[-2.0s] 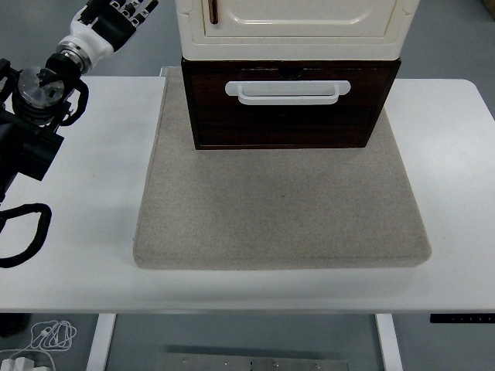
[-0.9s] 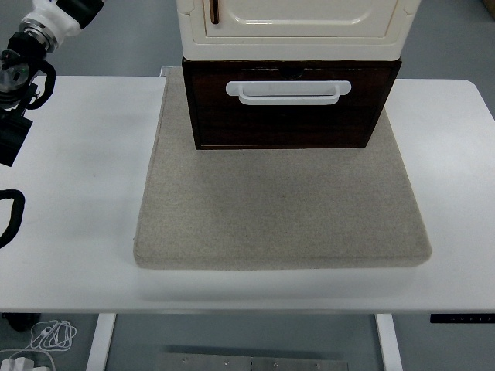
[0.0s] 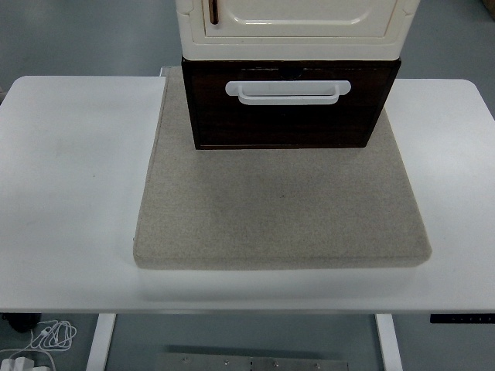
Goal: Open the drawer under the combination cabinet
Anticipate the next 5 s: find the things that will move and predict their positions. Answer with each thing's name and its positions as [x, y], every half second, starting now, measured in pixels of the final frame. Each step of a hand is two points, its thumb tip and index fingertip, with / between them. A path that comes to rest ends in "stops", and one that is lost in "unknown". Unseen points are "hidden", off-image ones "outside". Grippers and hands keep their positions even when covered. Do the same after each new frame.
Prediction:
black and white robot hand: outside outside outside [246, 104]/[310, 20] [269, 147]/[319, 85] [292, 131]/[329, 70] [282, 121]/[318, 61] [266, 129]/[301, 74] [257, 127]/[291, 73] [268, 131]/[300, 78] [277, 133]/[310, 81]

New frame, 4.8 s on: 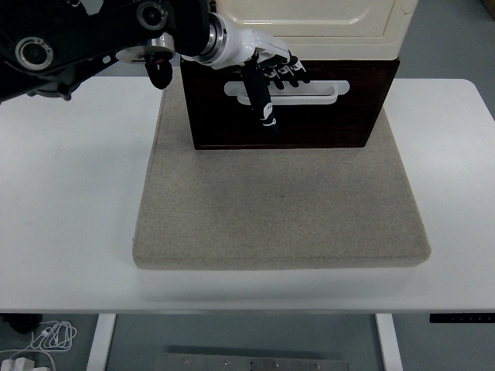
dark wooden drawer with white handle: [290, 90] [290, 90] [290, 90] [290, 90] [290, 90] [291, 91] [291, 92] [292, 94] [292, 97] [293, 98] [293, 101]
black and white robot hand: [275, 134]/[309, 81] [280, 131]/[311, 80] [283, 136]/[314, 83] [286, 139]/[314, 86] [288, 142]/[315, 90] [289, 147]/[317, 96] [289, 151]/[319, 100] [289, 155]/[321, 104] [289, 160]/[324, 109] [287, 165]/[324, 114] [287, 169]/[326, 118]

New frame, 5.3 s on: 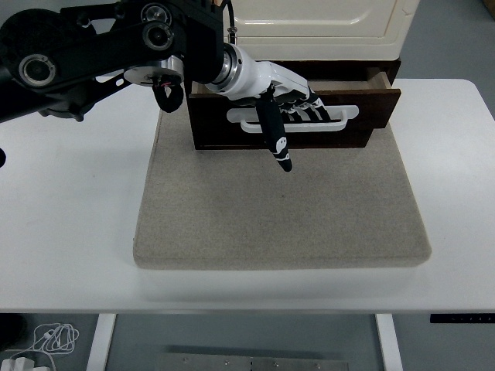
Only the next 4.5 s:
dark wooden drawer with white handle: [294, 102] [295, 105] [296, 108] [296, 112] stops
black and white robot hand: [288, 171]/[328, 121] [288, 177]/[330, 128] [292, 184]/[337, 135] [292, 188]/[340, 139] [292, 189]/[342, 140] [310, 150]/[355, 103] [354, 38]/[375, 0] outside outside outside

